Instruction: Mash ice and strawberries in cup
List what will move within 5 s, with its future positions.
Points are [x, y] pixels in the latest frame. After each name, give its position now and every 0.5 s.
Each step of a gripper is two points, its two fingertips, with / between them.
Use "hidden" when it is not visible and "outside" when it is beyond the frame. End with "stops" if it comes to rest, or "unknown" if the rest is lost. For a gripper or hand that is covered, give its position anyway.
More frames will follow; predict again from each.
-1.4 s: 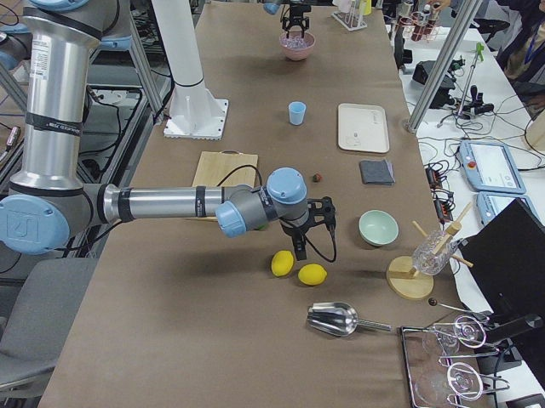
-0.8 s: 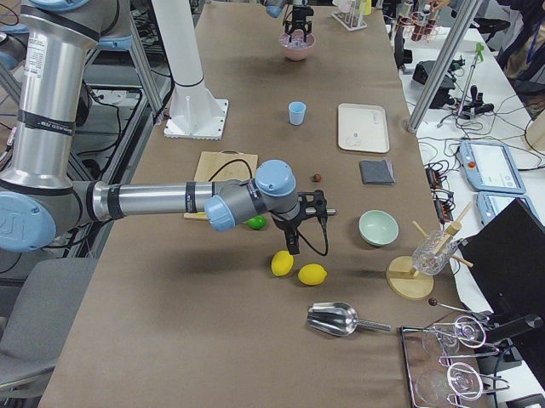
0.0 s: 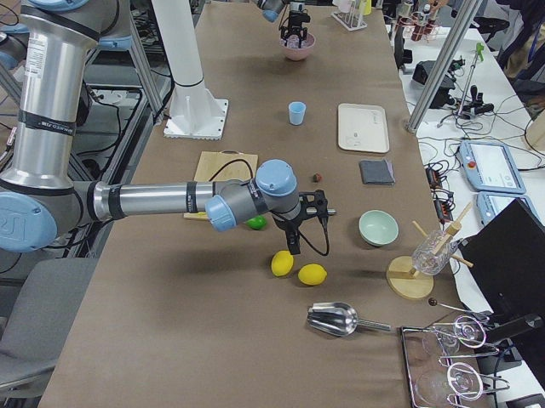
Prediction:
clear ice cube: [293, 45] [293, 45] [293, 46] [297, 44] [306, 40] [315, 35] [316, 43] [314, 56] [310, 69] [306, 82] [301, 94]
robot's left gripper: [300, 51]/[287, 51] [298, 52]/[288, 52] [296, 53]/[290, 53] [296, 52]/[292, 52] [303, 45]/[299, 45] [316, 37]/[312, 36] [321, 41]/[317, 41] [318, 54]/[314, 53] [313, 73]/[309, 73] [309, 90]/[305, 90] [305, 98]/[301, 98]

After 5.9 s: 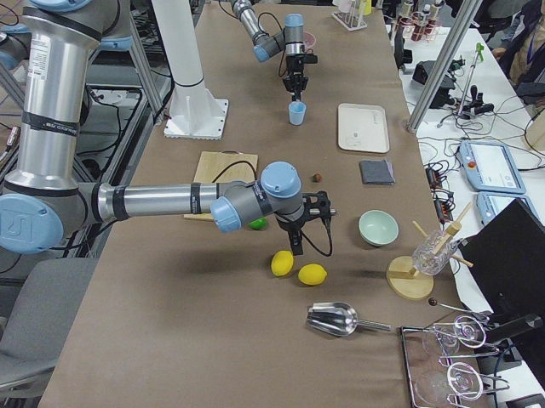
robot's left gripper: [299, 104]/[295, 104] [302, 101]/[291, 102] [309, 89]/[295, 90] [318, 69]/[305, 69] [321, 55]/[308, 55] [316, 49]/[303, 49] [311, 44]/[297, 44] [310, 41]/[297, 41] [311, 39]/[298, 40] [310, 41]/[297, 42] [306, 42]/[294, 43]

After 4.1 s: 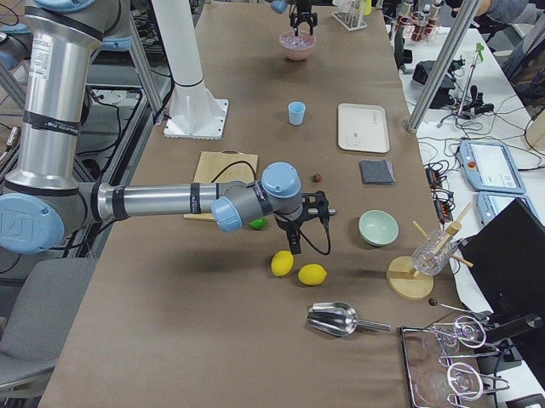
robot's left gripper: [311, 39]/[298, 40] [310, 41]/[297, 42] [306, 42]/[293, 43] [303, 43]/[290, 44] [301, 44]/[289, 45] [297, 46]/[290, 46] stops
robot's right gripper: [293, 223]/[297, 249] [293, 222]/[298, 248] [293, 221]/[298, 248] [294, 220]/[299, 247] [294, 220]/[300, 246] [294, 220]/[300, 246] [298, 218]/[304, 244] stops

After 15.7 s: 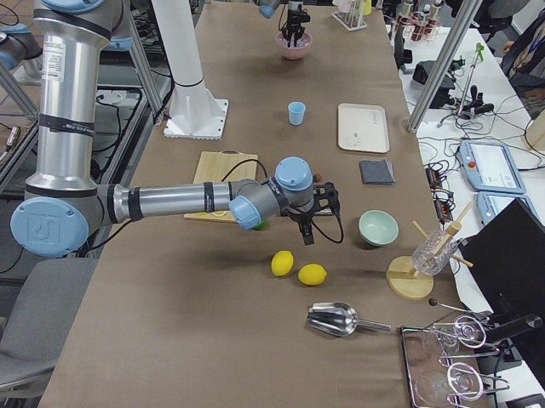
clear ice cube: [292, 45] [300, 40] [308, 36] [311, 48] [313, 64] [315, 81] hidden hidden hidden hidden hidden
robot's left gripper: [295, 50]/[290, 50] [299, 45]/[296, 46] [312, 38]/[309, 39] [330, 42]/[327, 42] [334, 61]/[330, 62] [324, 83]/[321, 83] [307, 101]/[304, 102] [299, 107]/[296, 108] [304, 101]/[293, 103] [323, 75]/[310, 76] [342, 42]/[330, 45]
robot's right gripper: [303, 215]/[309, 241] [303, 216]/[309, 241] [303, 217]/[309, 242] [302, 217]/[308, 242] [304, 217]/[310, 242] [310, 217]/[316, 242] [312, 218]/[318, 243] [317, 219]/[324, 243] [319, 219]/[326, 243] [321, 213]/[327, 239] [328, 199]/[333, 225]

